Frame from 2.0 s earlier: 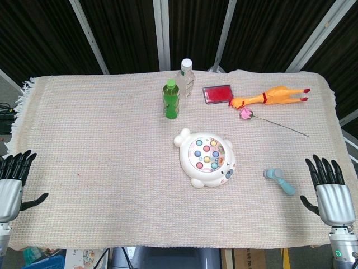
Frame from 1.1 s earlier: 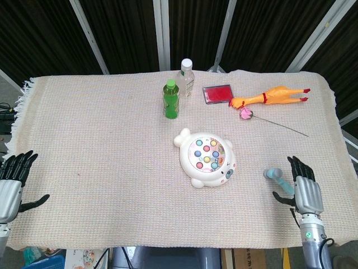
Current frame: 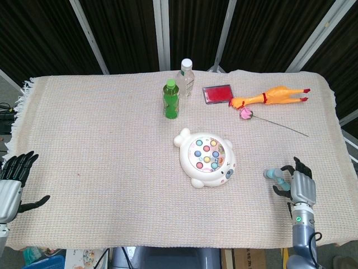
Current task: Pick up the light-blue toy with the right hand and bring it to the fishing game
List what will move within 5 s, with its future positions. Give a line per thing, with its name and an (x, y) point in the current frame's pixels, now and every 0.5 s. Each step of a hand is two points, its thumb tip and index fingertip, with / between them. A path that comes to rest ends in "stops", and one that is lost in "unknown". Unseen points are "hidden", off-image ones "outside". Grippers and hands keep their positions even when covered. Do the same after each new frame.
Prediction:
light-blue toy hammer: (280, 180) (280, 180) (281, 180) (281, 179) (281, 179) (282, 178) (282, 178) (282, 177) (281, 176) (274, 173) (259, 165)
right robot hand: (274, 186)/(281, 169) (273, 183)/(280, 169) (273, 182)/(279, 170) (274, 180)/(281, 170) (275, 180)/(282, 170) (277, 179)/(284, 169) (277, 179)/(284, 172) (277, 179)/(284, 173) (276, 178)/(283, 172) (270, 174)/(276, 168) (255, 167)/(261, 160)

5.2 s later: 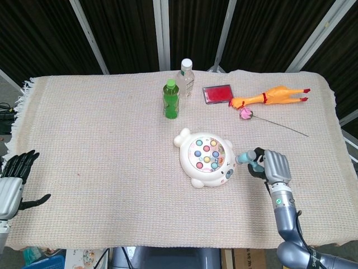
light-blue toy hammer: (253, 163) (230, 162) (221, 163) (224, 164) (226, 167) (226, 167) (226, 166) (227, 168) (239, 165) (254, 164) (274, 171)
right robot hand: (249, 165)/(255, 157) (229, 164)/(233, 155) (221, 165)/(225, 156) (224, 168)/(227, 158) (226, 171)/(229, 160) (226, 170)/(229, 160) (226, 169)/(228, 159) (227, 173)/(229, 161) (238, 171)/(240, 159) (253, 170)/(255, 157) (273, 177)/(275, 165)

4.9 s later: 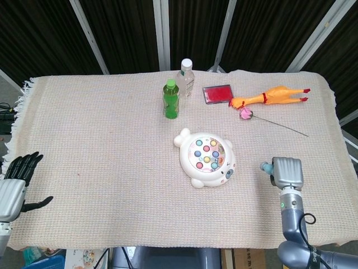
light-blue toy hammer: (273, 170) (279, 175) (281, 178) (282, 178) (288, 171) (279, 173) (274, 179) (275, 181) stops
right robot hand: (271, 176)/(274, 164) (277, 181)/(279, 169) (279, 183)/(279, 170) (282, 189)/(282, 154) (284, 194)/(287, 157) (289, 203)/(294, 164) (295, 206)/(299, 168) (293, 207)/(296, 169) stops
human hand: outside (291, 186)/(286, 178) (295, 187)/(291, 179) (296, 184)/(291, 177) (303, 173)/(297, 166) (291, 168)/(282, 164) (286, 173)/(274, 168) (286, 177)/(272, 168) (290, 175)/(276, 166) outside outside

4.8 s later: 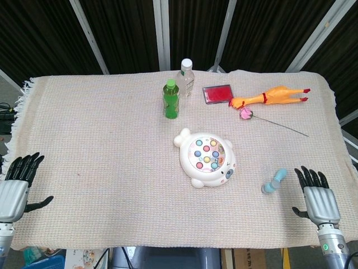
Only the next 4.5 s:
human hand: outside outside outside outside (281, 183)/(270, 177) (286, 187)/(274, 179) (288, 190)/(275, 182) (288, 191)/(274, 185) (339, 189)/(326, 182) outside

